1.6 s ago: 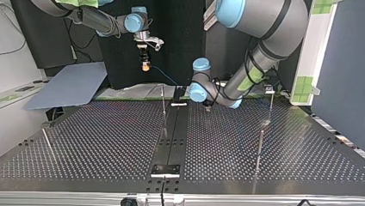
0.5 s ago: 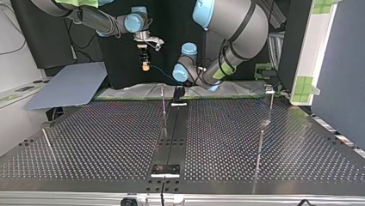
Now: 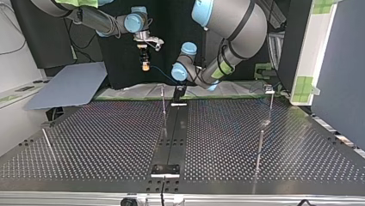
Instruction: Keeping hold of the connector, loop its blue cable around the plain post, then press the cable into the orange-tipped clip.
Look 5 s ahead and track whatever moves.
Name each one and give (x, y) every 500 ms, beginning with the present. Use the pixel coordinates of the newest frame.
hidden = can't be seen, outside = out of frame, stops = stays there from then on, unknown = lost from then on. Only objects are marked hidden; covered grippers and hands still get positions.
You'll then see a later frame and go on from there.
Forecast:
blue cable with connector: (222, 108) (222, 108) (222, 108) (221, 107) (221, 105) (221, 103) (220, 104) (219, 105) (218, 108) (216, 110) (215, 112)
robot's left gripper: (181, 87) (178, 86) (179, 87) (177, 87) (178, 86) (182, 85) (176, 93) (178, 91) (176, 96) (177, 99) (183, 104)
robot's right gripper: (147, 67) (147, 67) (146, 67) (145, 68) (143, 71) (139, 79) (139, 79) (136, 83) (132, 87) (119, 90) (115, 94)

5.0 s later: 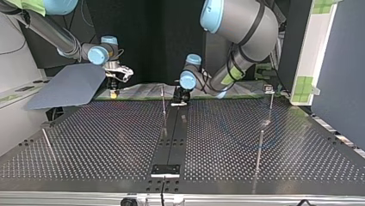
robot's left gripper: (183, 104) (183, 107) (183, 108) (183, 108) (182, 101) (182, 99) (181, 83) (175, 80) (173, 82) stops
robot's right gripper: (115, 94) (112, 97) (114, 100) (114, 102) (116, 102) stops

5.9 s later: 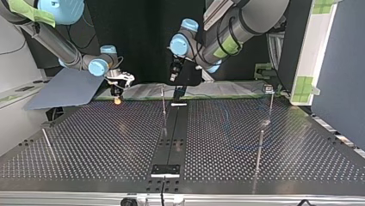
robot's left gripper: (173, 78) (176, 78) (182, 80) (186, 77) (192, 72) (198, 60) (204, 45) (209, 33) stops
robot's right gripper: (119, 100) (119, 100) (120, 100) (120, 100) (118, 101) (111, 108) (106, 112) stops

